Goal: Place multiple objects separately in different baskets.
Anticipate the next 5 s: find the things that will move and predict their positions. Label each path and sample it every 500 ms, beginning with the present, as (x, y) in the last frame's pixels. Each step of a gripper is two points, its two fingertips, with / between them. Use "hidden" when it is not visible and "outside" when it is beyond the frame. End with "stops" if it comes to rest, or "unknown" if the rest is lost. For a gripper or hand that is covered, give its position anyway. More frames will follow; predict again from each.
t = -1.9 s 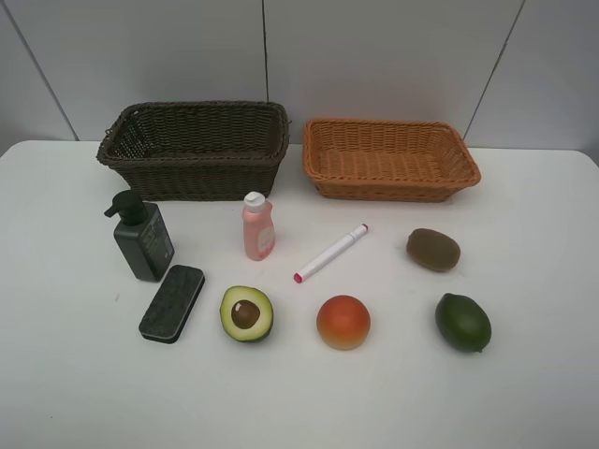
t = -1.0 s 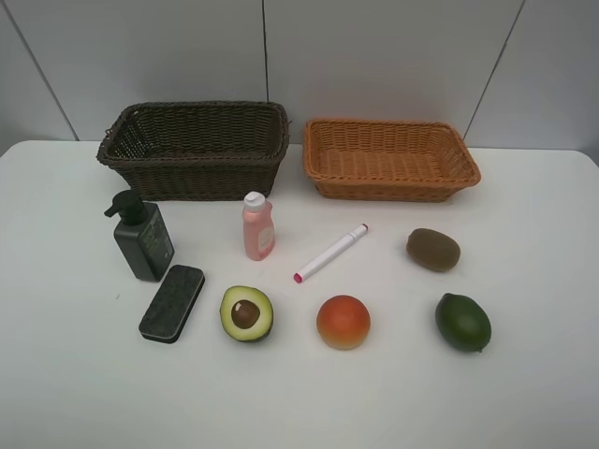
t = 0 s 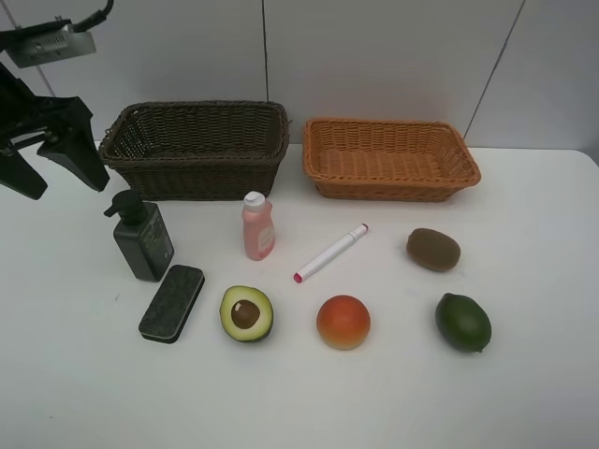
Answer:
dark pump bottle: (142, 238) (142, 238) (142, 238) (142, 238) (143, 194) (143, 140) (159, 133) (178, 137) (185, 138) stops
left gripper: (37, 197)/(101, 190) (69, 212)/(129, 210) (101, 226)/(157, 231) (115, 237)/(167, 243) (116, 193)/(163, 199) (116, 136)/(156, 141) (124, 125)/(168, 129) (135, 126)/(186, 129) (131, 85)/(191, 84) (60, 118)/(136, 114) (46, 229)/(122, 229)

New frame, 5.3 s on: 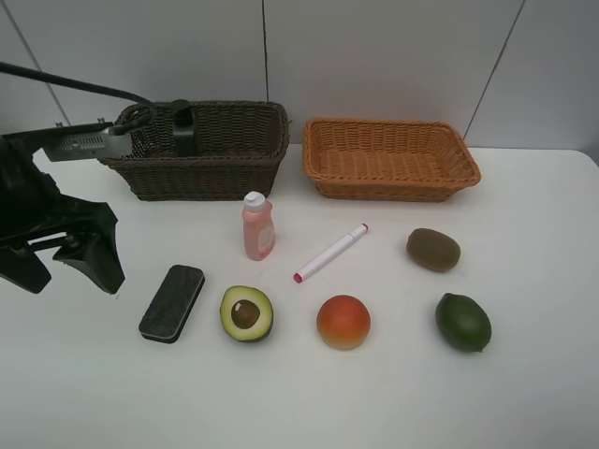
black and blue board eraser: (172, 303) (172, 303) (172, 303) (172, 303) (170, 298) (159, 263) (126, 131) (132, 124) (155, 153) (163, 161) (163, 161)
left gripper: (37, 292)/(114, 293) (98, 278)/(168, 287) (138, 280)/(202, 293) (146, 297)/(205, 311) (152, 295)/(202, 307) (145, 259)/(183, 267) (110, 135)/(147, 135) (107, 111)/(149, 110) (104, 98)/(153, 97) (95, 76)/(149, 73) (155, 132)/(207, 143)

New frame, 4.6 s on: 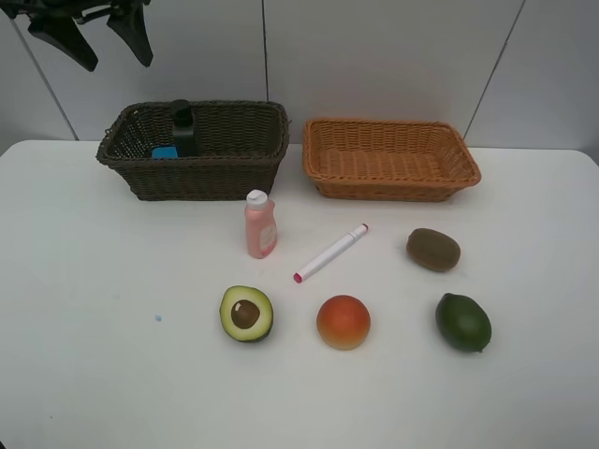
pink bottle with white cap: (260, 225) (260, 225) (260, 225) (260, 225) (260, 226) (264, 208) (253, 126) (237, 118) (229, 138) (224, 143) (221, 146)
left gripper: (92, 70)/(148, 65) (179, 156)/(230, 173) (222, 199)/(269, 224) (232, 211)/(275, 232) (243, 220)/(275, 237) (252, 205)/(276, 217) (240, 123)/(266, 133) (211, 104)/(248, 111) (203, 109)/(251, 112) (225, 152)/(276, 167) (242, 218)/(292, 249)

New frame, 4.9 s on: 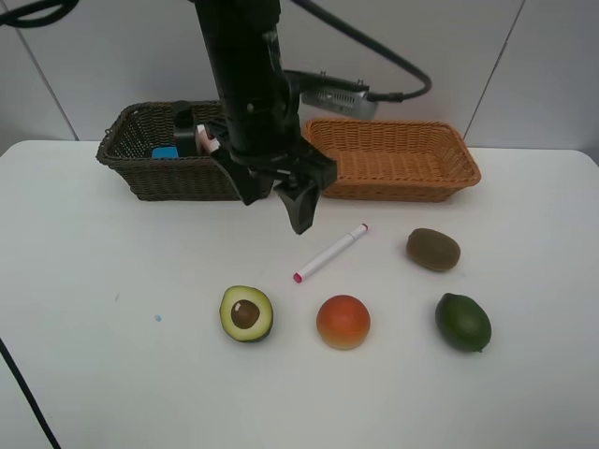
avocado half: (246, 313) (246, 313) (247, 313) (249, 314) (251, 314) (254, 315) (263, 305) (265, 296) (258, 293) (259, 294) (265, 262)
left gripper: (248, 204)/(299, 233) (222, 264)/(270, 298) (208, 298)/(253, 336) (213, 296)/(258, 333) (218, 293)/(262, 330) (223, 294)/(266, 329) (227, 298)/(269, 332) (230, 300)/(273, 333) (233, 300)/(275, 331) (236, 300)/(274, 327) (244, 271)/(280, 296)

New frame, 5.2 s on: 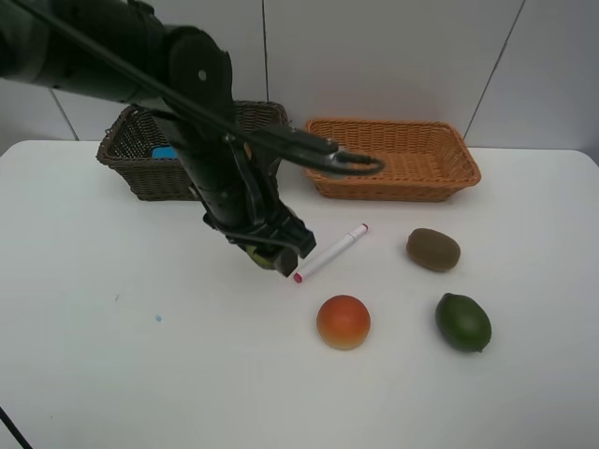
avocado half: (269, 239) (297, 207) (326, 175) (334, 162) (333, 162) hidden hidden hidden hidden (333, 162) (333, 162)
white marker with pink ends: (331, 254) (331, 254) (331, 254) (331, 254) (331, 254) (331, 254) (331, 254) (332, 254) (333, 254) (335, 191) (264, 117)
left gripper: (249, 251)/(285, 275) (278, 213)/(313, 232) (307, 176)/(341, 190) (317, 153)/(359, 165) (322, 128)/(367, 138) (311, 209)/(353, 239) (303, 240)/(338, 271) (315, 245)/(340, 266) (327, 249)/(341, 262) (333, 188)/(345, 197) (262, 112)/(274, 119)

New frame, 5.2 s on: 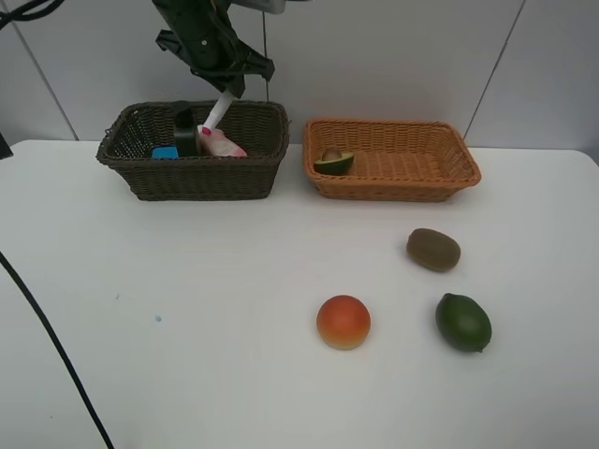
white marker with pink ends: (227, 96) (232, 122) (236, 148) (239, 163) stops
left gripper: (226, 91)/(238, 96) (193, 93)/(221, 99) (160, 94)/(205, 101) (93, 109)/(142, 115) (0, 133)/(30, 138) outside outside outside outside outside outside

